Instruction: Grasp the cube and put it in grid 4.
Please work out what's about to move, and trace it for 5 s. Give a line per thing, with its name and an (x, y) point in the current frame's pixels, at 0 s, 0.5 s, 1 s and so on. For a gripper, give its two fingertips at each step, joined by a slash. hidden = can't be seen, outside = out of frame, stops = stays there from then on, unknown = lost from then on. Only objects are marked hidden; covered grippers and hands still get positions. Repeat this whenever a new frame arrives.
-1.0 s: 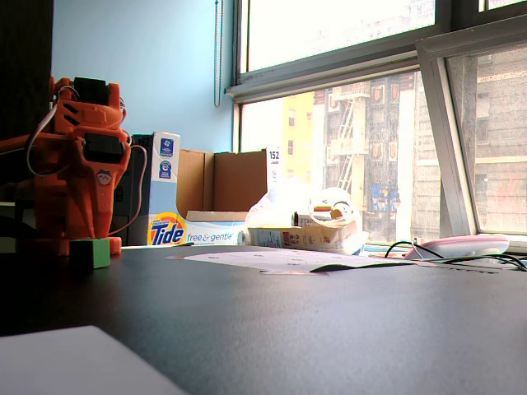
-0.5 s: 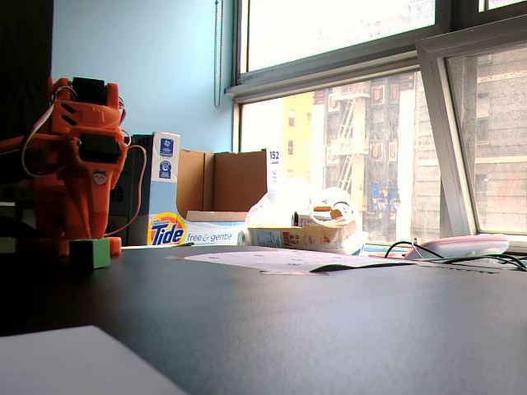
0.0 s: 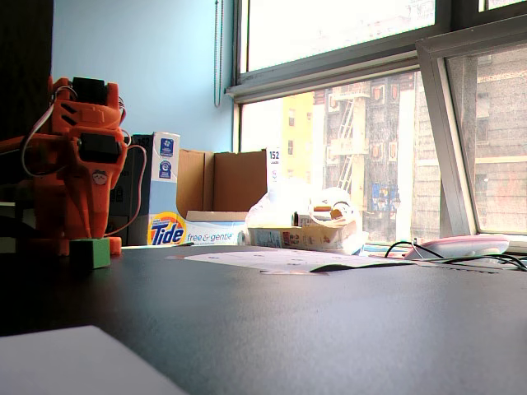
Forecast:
green cube: (90, 253) (90, 253) (90, 253) (90, 253) (90, 253) (102, 233) (122, 200) (158, 172) (256, 169) (335, 176) (337, 217)
orange robot gripper: (95, 249)/(96, 245) (101, 248)/(105, 240) (109, 239)/(116, 226) (105, 224)/(111, 210) (92, 236)/(93, 224) (95, 225)/(98, 218) (110, 195)/(119, 192) (142, 171)/(158, 172) (242, 173)/(264, 170) (323, 184)/(350, 179) (326, 223)/(351, 222)

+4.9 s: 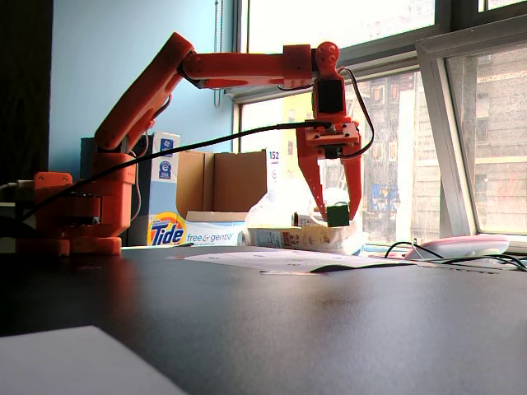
green cube: (338, 216) (336, 225) (333, 234) (330, 244) stops
orange robot gripper: (326, 221)/(352, 220) (324, 230)/(350, 229) (327, 210)/(360, 206) (330, 191)/(369, 184) (326, 87)/(332, 81) (237, 69)/(241, 62) (191, 135)/(193, 128) (173, 198)/(175, 192) (156, 222)/(157, 217) (138, 246)/(140, 241) (131, 256)/(133, 251)

